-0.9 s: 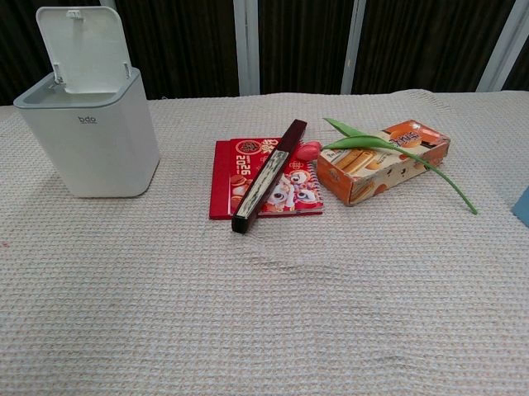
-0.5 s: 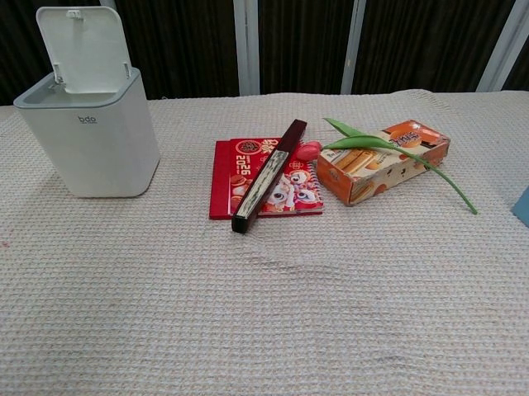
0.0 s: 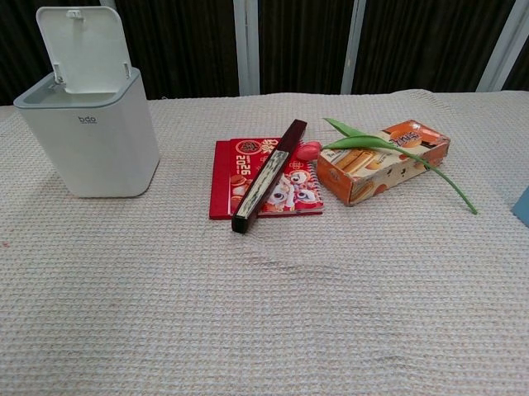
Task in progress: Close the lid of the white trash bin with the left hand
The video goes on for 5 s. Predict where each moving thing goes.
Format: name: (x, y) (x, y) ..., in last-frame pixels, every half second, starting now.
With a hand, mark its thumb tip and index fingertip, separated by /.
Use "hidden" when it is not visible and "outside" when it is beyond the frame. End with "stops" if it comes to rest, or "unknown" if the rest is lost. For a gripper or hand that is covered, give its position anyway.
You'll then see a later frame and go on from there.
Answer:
white trash bin lid: (84, 49) (84, 49) (84, 49) (84, 49) (82, 49) (74, 53) (69, 68) (74, 79) (78, 87) stops
left black robot hand: outside outside outside (50, 7)/(73, 7) (49, 15)/(72, 10) (29, 20)/(55, 20) (10, 45)/(45, 54) (13, 69)/(56, 76) (18, 101)/(67, 99) (24, 95)/(70, 88) (23, 58)/(64, 40)

